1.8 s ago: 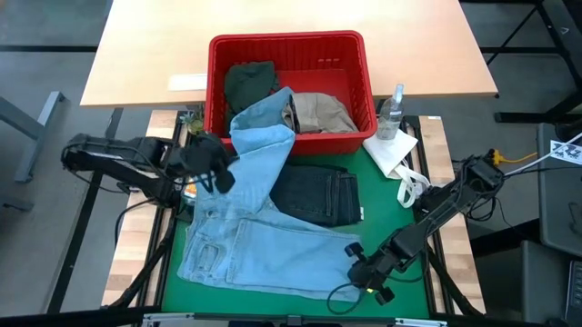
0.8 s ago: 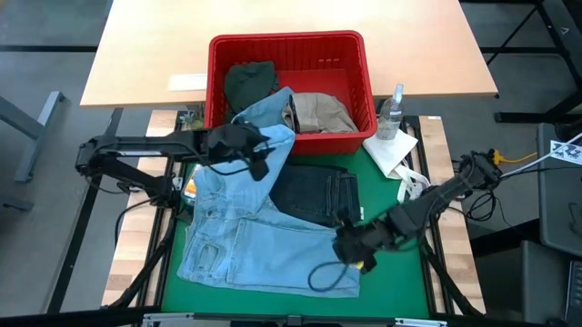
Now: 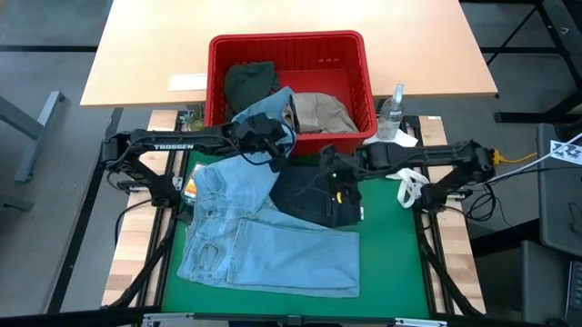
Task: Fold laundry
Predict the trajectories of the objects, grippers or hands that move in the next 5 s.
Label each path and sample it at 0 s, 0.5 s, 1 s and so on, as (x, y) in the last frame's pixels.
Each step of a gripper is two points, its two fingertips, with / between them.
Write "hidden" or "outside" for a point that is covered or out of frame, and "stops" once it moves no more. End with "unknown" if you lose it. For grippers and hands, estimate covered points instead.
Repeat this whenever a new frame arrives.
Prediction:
light blue jeans: (260, 222) (260, 222) (261, 222) (262, 223) (265, 225) (266, 226) (266, 226) (266, 226) (267, 226) (269, 224) (275, 222)
left gripper: (286, 134)/(292, 146) (289, 141)/(293, 148) (295, 148)/(297, 151) (296, 155)/(296, 158) (289, 154)/(289, 158) (285, 154)/(285, 157) (285, 157)/(285, 160) (285, 160)/(285, 163) (286, 163)/(286, 166) (285, 159)/(285, 162) (285, 154)/(285, 157)
right gripper: (318, 176)/(319, 186) (316, 166)/(317, 176) (316, 162)/(316, 172) (313, 156)/(314, 166) (313, 148)/(314, 159) (306, 140)/(308, 154) (292, 133)/(295, 149) (286, 127)/(290, 142) (288, 130)/(291, 137) (306, 131)/(307, 135) (339, 133)/(340, 136)

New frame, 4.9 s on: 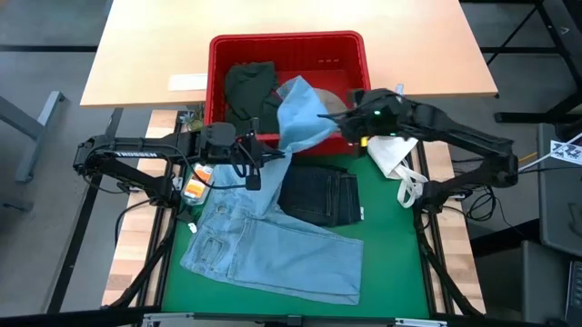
left gripper: (285, 153)/(285, 157) (284, 156)/(284, 158) (281, 155)/(281, 158) (276, 144)/(277, 147) (269, 133)/(271, 137) (264, 127)/(268, 137) (283, 133)/(287, 145) (309, 141)/(311, 155) (323, 146)/(324, 160) (320, 149)/(321, 156) (314, 142)/(315, 146)
right gripper: (335, 129)/(336, 133) (353, 146)/(355, 149) (357, 153)/(358, 157) (353, 146)/(355, 149) (345, 150)/(346, 153) (340, 152)/(341, 156) (339, 153)/(340, 156) (339, 153)/(340, 156) (338, 150)/(339, 155) (335, 143)/(337, 153) (334, 132)/(336, 145)

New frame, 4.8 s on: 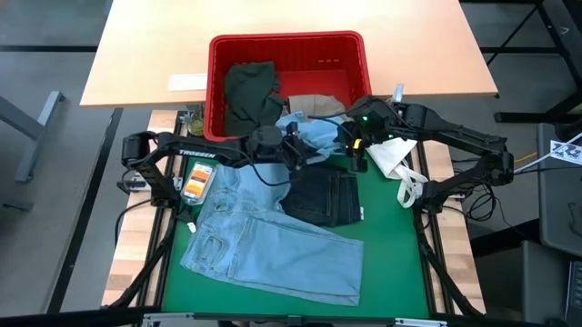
left gripper: (318, 150)/(319, 154) (307, 131)/(308, 134) (292, 113)/(293, 115) (292, 112)/(292, 115) (291, 112)/(292, 115) (291, 112)/(292, 115) (290, 112)/(291, 115) (292, 126)/(293, 129) (291, 154)/(290, 157) (297, 176)/(296, 180) (314, 179)/(313, 183)
right gripper: (334, 139)/(336, 152) (334, 121)/(337, 134) (336, 124)/(340, 136) (320, 124)/(324, 134) (304, 124)/(307, 131) (308, 122)/(311, 128) (317, 121)/(319, 125) (350, 134)/(352, 138) (367, 157)/(369, 160) (367, 173)/(369, 177) (367, 175)/(369, 179)

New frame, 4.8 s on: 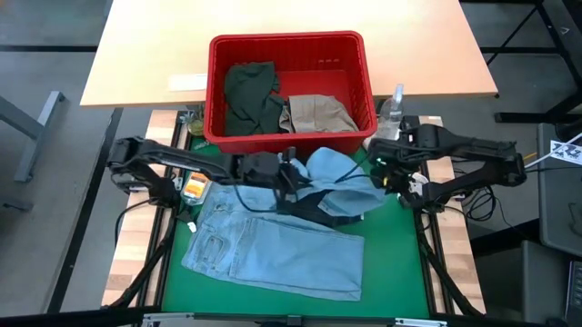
left gripper: (312, 182)/(311, 186) (317, 175)/(316, 179) (313, 162)/(315, 176) (301, 176)/(303, 190) (295, 178)/(296, 189) (290, 181)/(290, 191) (289, 185)/(288, 195) (290, 186)/(290, 195) (290, 187)/(290, 196) (288, 195)/(288, 205) (286, 204)/(286, 213)
right gripper: (370, 179)/(372, 183) (363, 170)/(365, 174) (358, 171)/(360, 180) (357, 170)/(359, 181) (357, 170)/(359, 181) (358, 167)/(360, 178) (360, 169)/(363, 181) (366, 205)/(371, 217) (365, 228)/(371, 239) (367, 243)/(373, 253) (368, 258)/(375, 268)

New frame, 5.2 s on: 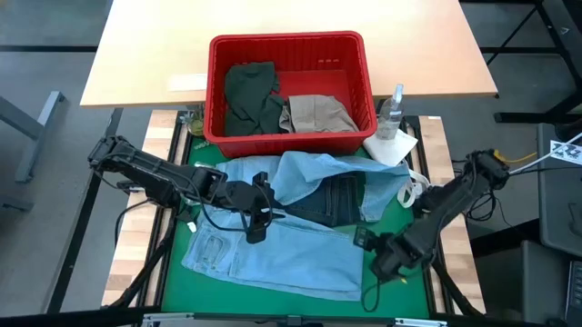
light blue jeans: (285, 223) (285, 223) (285, 223) (285, 223) (285, 223) (285, 222) (282, 219) (276, 215) (269, 212) stops
left gripper: (286, 207)/(286, 216) (285, 209)/(285, 218) (285, 210)/(285, 219) (284, 210)/(284, 219) (283, 210)/(283, 219) (275, 205)/(274, 214) (265, 199)/(264, 208) (249, 192)/(249, 201) (234, 183)/(234, 191) stops
right gripper: (369, 264)/(376, 273) (366, 272)/(372, 283) (362, 280)/(367, 291) (359, 284)/(364, 294) (359, 289)/(362, 294) (360, 285)/(362, 289) (344, 273)/(347, 276) (307, 245)/(309, 249) (253, 224)/(255, 228) (227, 236)/(228, 240) (212, 227)/(213, 231)

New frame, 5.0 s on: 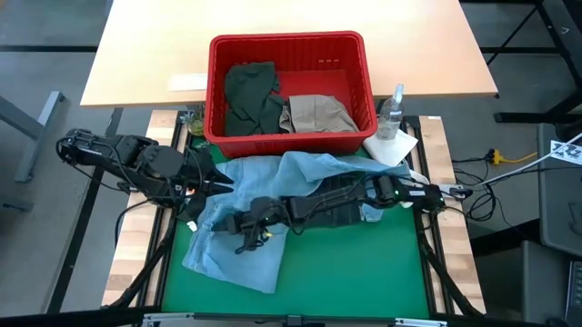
left gripper: (234, 182)/(234, 191) (234, 182)/(234, 191) (234, 182)/(234, 191) (236, 203)/(233, 213) (218, 211)/(211, 218) (211, 218)/(201, 224) (212, 221)/(202, 228) (211, 221)/(202, 228) (210, 221)/(204, 226) (209, 223)/(206, 226) (210, 226)/(207, 229)
right gripper: (212, 227)/(213, 231) (212, 223)/(213, 226) (211, 218)/(212, 223) (225, 208)/(226, 219) (263, 202)/(265, 213) (303, 203)/(305, 213) (326, 209)/(329, 219) stops

